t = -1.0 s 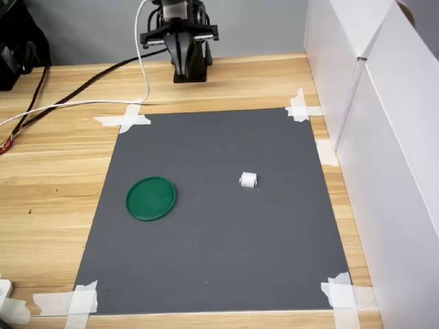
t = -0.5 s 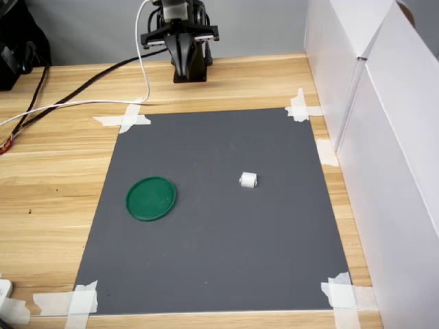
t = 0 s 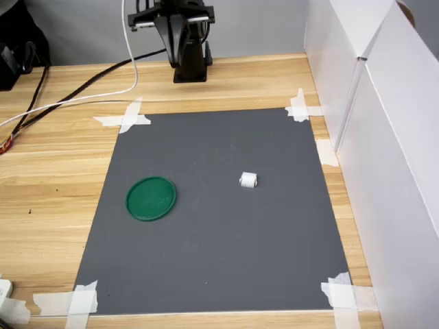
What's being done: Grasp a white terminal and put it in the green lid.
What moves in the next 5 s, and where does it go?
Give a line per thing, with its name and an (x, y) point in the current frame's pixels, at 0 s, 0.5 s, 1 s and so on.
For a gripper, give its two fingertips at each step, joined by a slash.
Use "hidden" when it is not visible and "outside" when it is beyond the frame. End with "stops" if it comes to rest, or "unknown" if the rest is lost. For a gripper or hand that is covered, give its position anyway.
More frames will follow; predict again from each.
white terminal: (248, 180) (248, 180) (248, 180) (248, 180) (248, 180) (248, 180) (248, 180) (248, 180) (250, 179) (251, 178) (216, 166)
gripper: (178, 70)/(178, 70) (179, 82)/(179, 82) (226, 96)/(226, 96) (256, 107)/(247, 117) (269, 112)/(248, 138) (265, 136)/(246, 164) (261, 152)/(243, 180) (261, 162)/(245, 191) (259, 164)/(245, 189) (255, 169)/(248, 181) (233, 166)/(223, 177)

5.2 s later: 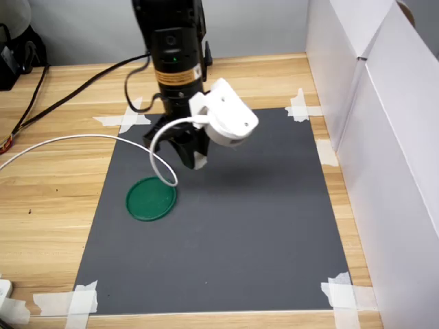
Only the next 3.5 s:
white terminal: (198, 160) (147, 158) (145, 175) (154, 192) stops
gripper: (204, 155)/(192, 165) (141, 149)/(125, 158) (147, 177)/(130, 185) (161, 186)/(147, 196) (168, 181)/(142, 199) (152, 141)/(136, 147) (147, 56)/(147, 56) (154, 52)/(154, 52)

